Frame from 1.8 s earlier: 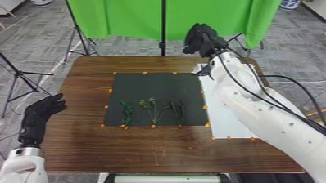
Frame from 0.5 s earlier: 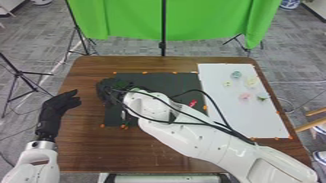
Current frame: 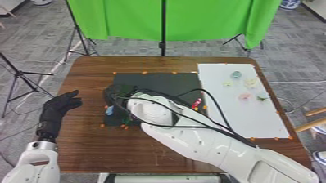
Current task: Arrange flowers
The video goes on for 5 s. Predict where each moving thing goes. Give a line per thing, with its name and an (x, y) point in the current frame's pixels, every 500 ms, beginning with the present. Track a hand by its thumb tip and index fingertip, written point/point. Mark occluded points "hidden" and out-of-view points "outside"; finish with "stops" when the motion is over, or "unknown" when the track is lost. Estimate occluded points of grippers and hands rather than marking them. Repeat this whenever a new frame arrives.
pink flower: (245, 97) (245, 97) hidden (245, 97) (245, 97) hidden (219, 59) (163, 64) (121, 76) (120, 90) (122, 92)
left hand: (81, 103)/(78, 91) (77, 105)/(74, 94) (71, 109)/(67, 97) (69, 113)/(65, 101) (69, 113)/(65, 102) (70, 114)/(66, 102) (70, 114)/(66, 103) (74, 111)/(71, 99) (78, 108)/(75, 96) (81, 107)/(78, 95) (84, 108)/(82, 94)
right hand: (110, 106)/(106, 101) (116, 104)/(112, 95) (148, 56)/(146, 39) (228, 61)/(237, 49) (241, 89)/(250, 82) (242, 99)/(243, 95) (223, 68)/(221, 63) (164, 65)/(161, 60) (122, 77)/(118, 74) (121, 91)/(117, 88) (124, 92)/(119, 89)

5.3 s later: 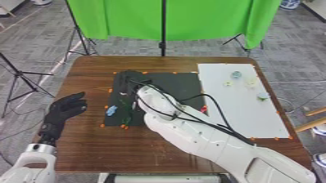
bluish-white flower: (263, 96) (263, 96) (263, 96) (263, 96) (263, 96) (249, 91) (216, 80) (182, 69) (154, 80) (145, 95) (140, 100)
left hand: (85, 108)/(84, 94) (83, 109)/(82, 94) (79, 109)/(78, 95) (78, 111)/(76, 97) (76, 114)/(75, 100) (76, 115)/(74, 101) (76, 115)/(75, 101) (77, 115)/(76, 102) (77, 114)/(76, 101) (79, 113)/(78, 100) (80, 112)/(79, 100)
right hand: (125, 94)/(121, 90) (126, 89)/(120, 84) (125, 76)/(119, 69) (173, 84)/(174, 76) (220, 92)/(229, 84) (238, 92)/(248, 84) (210, 81)/(214, 74) (182, 70)/(181, 64) (156, 82)/(151, 75) (147, 95)/(143, 90) (143, 98)/(138, 94)

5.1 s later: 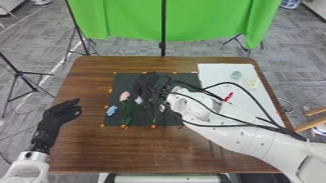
bluish-white flower: (140, 100) (142, 99) (145, 99) (147, 98) stops
small cream flower: (228, 84) (228, 84) (228, 84) (228, 84) (228, 84) (228, 84) hidden (207, 57) (175, 75) (160, 91) (158, 100)
right hand: (143, 99)/(137, 94) (145, 96)/(139, 90) (148, 93)/(142, 87) (150, 89)/(145, 83) (192, 79)/(196, 71) (219, 79)/(227, 71) (225, 87)/(228, 81) (211, 64)/(213, 59) (176, 77)/(176, 72) (161, 92)/(161, 87) (158, 100)/(156, 95)

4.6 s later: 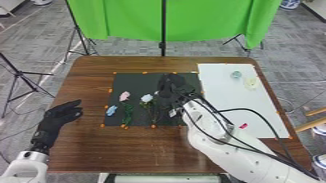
small cream flower: (158, 94) (157, 101) (152, 109) (152, 109) hidden hidden (152, 109) hidden hidden (154, 108) hidden
right hand: (160, 95)/(159, 90) (158, 101)/(155, 96) (157, 102)/(158, 94) (157, 102)/(155, 90) (150, 107)/(145, 97) (149, 110)/(142, 102) (151, 111)/(145, 105) (152, 111)/(146, 106) (152, 110)/(146, 104) (153, 109)/(148, 103) (155, 109)/(149, 103)

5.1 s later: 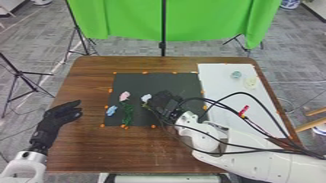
small cream flower: hidden (153, 101) hidden hidden (160, 98) (164, 102) (170, 104) stops
large cream flower: (251, 83) (251, 83) (251, 83) (251, 83) (251, 83) (251, 83) (251, 83) hidden hidden (251, 83) (242, 81)
right hand: (155, 109)/(150, 103) (154, 103)/(149, 97) (156, 100)/(151, 93) (158, 99)/(155, 93) (161, 100)/(160, 94) (163, 101)/(164, 93) (175, 96)/(177, 86) (202, 83)/(211, 74) (228, 75)/(241, 67) (245, 84)/(254, 77) (240, 81)/(245, 76)

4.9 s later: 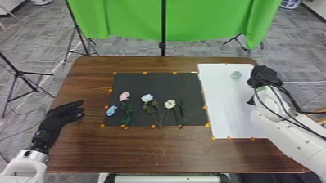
large cream flower: (251, 83) (208, 73) (183, 80) (175, 94) (177, 95) (174, 94) (177, 92) (179, 93) stops
right hand: (249, 83)/(253, 78) (206, 72)/(210, 67) (182, 79)/(185, 73) (173, 91)/(178, 87) (173, 91)/(179, 88) (171, 91)/(177, 86) (172, 88)/(177, 80) (173, 90)/(178, 79) (175, 92)/(178, 79) (178, 86)/(181, 74) (185, 73)/(190, 63)

